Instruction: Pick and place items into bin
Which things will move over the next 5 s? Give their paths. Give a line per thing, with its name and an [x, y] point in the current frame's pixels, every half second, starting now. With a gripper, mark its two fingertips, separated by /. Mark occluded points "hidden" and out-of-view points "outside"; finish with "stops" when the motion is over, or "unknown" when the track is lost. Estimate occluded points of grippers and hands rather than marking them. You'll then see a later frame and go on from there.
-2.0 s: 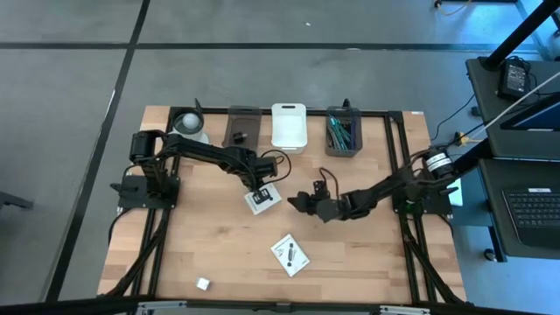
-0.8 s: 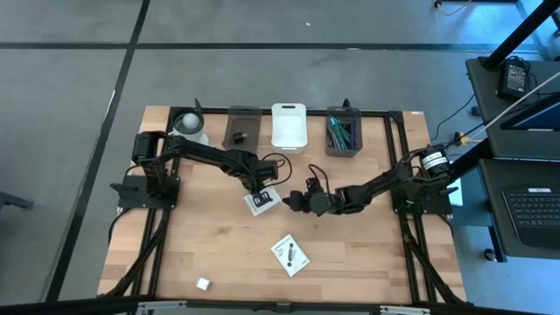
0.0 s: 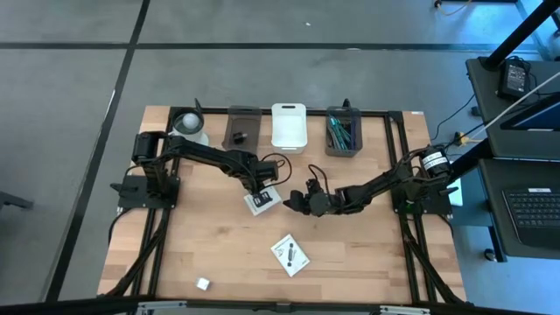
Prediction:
white adapter package: [263, 199] [263, 199] [263, 199] [260, 198] [257, 197] stops
robot's right gripper: [283, 203]/[288, 204] [283, 204]/[288, 205] [279, 203]/[286, 205] [275, 197]/[284, 200] [266, 198]/[275, 201] [264, 200]/[271, 202] [268, 201]/[268, 201] [267, 214]/[271, 214] stops

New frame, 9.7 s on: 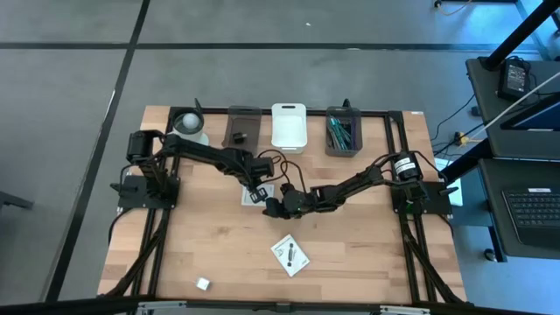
robot's left gripper: [256, 184]/[256, 184] [256, 184]/[256, 184] [254, 184]/[254, 184] [254, 185]/[254, 185] [253, 179]/[253, 179] [252, 180]/[252, 182] [231, 177]/[233, 184] [235, 193]/[233, 200] [236, 196]/[234, 203] [241, 195]/[239, 202] [240, 196]/[239, 201]
robot's right gripper: [264, 214]/[270, 215] [265, 213]/[271, 213] [266, 207]/[272, 208] [266, 208]/[272, 209] [277, 209]/[284, 206] [283, 215]/[288, 209] [292, 213]/[293, 204] [280, 208]/[281, 199] [277, 205]/[278, 196] [268, 203]/[269, 194] [268, 200]/[268, 197]

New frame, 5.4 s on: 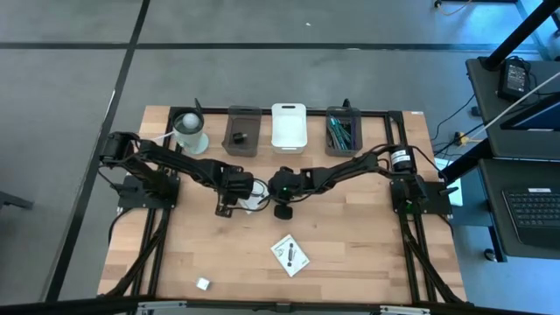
white adapter package: [254, 197] [264, 187] [270, 162] [282, 133] [289, 121] [290, 121] [289, 126] [289, 134] stops
robot's left gripper: [241, 194]/[240, 199] [253, 186]/[251, 191] [258, 161]/[257, 165] [270, 133]/[271, 137] [275, 119]/[276, 123] [273, 112]/[275, 119] [269, 112]/[271, 120] [262, 104]/[263, 111] [275, 136]/[276, 141] [267, 166]/[267, 166] [266, 199]/[266, 199]
robot's right gripper: [269, 199]/[269, 196] [281, 194]/[281, 192] [288, 169]/[289, 166] [298, 145]/[299, 143] [304, 127]/[305, 125] [303, 124]/[307, 120] [310, 125]/[314, 119] [317, 122]/[322, 117] [318, 153]/[322, 148] [330, 191]/[334, 185] [336, 225]/[338, 223]

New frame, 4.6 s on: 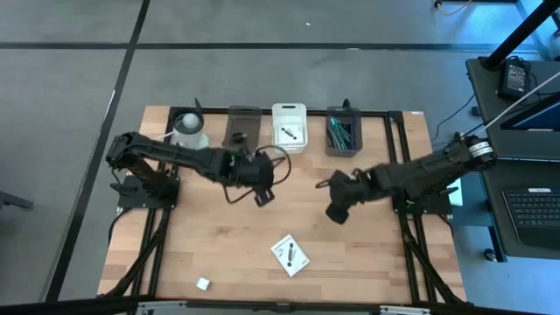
white adapter package: [290, 255] [290, 255] [290, 255] [290, 255] [290, 255] [290, 255] [290, 255] [291, 256] [291, 258] [288, 263] [286, 268]
robot's left gripper: [267, 174]/[267, 174] [265, 202]/[265, 202] [267, 225]/[267, 226] [275, 241]/[281, 244] [280, 258]/[286, 259] [276, 261]/[281, 261] [273, 257]/[277, 257] [273, 259]/[277, 259] stops
robot's right gripper: [333, 199]/[336, 195] [337, 229]/[338, 227] [333, 232]/[333, 232] [337, 227]/[338, 226] [336, 228]/[336, 227] [313, 251]/[314, 250] [305, 247]/[307, 242] [305, 249]/[307, 244] [299, 260]/[303, 254] [297, 268]/[300, 262] [295, 271]/[297, 266]

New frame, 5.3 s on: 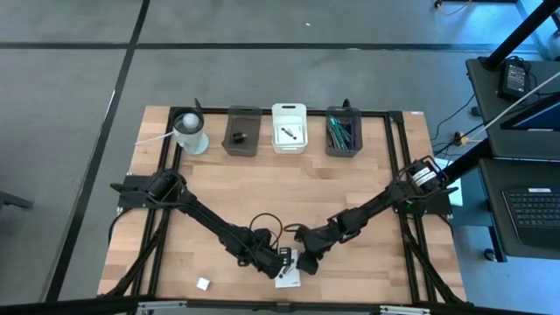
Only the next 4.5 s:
white adapter package: [287, 268] [287, 268] [287, 268] [287, 268] [285, 268] [282, 269] [287, 268] [291, 270] [283, 227] [285, 156]
robot's left gripper: [272, 261]/[274, 261] [270, 263]/[273, 263] [270, 263]/[273, 263] [270, 263]/[272, 264] [269, 262]/[272, 262] [269, 261]/[272, 261] [273, 263]/[275, 263] [271, 260]/[279, 262] [250, 213]/[256, 218] [242, 179]/[243, 185]
robot's right gripper: [297, 266]/[300, 260] [297, 260]/[300, 255] [295, 254]/[299, 249] [297, 253]/[300, 248] [295, 264]/[298, 260] [282, 264]/[285, 260] [289, 266]/[290, 264] [291, 268]/[292, 266] [286, 229]/[286, 227] [271, 140]/[272, 140]

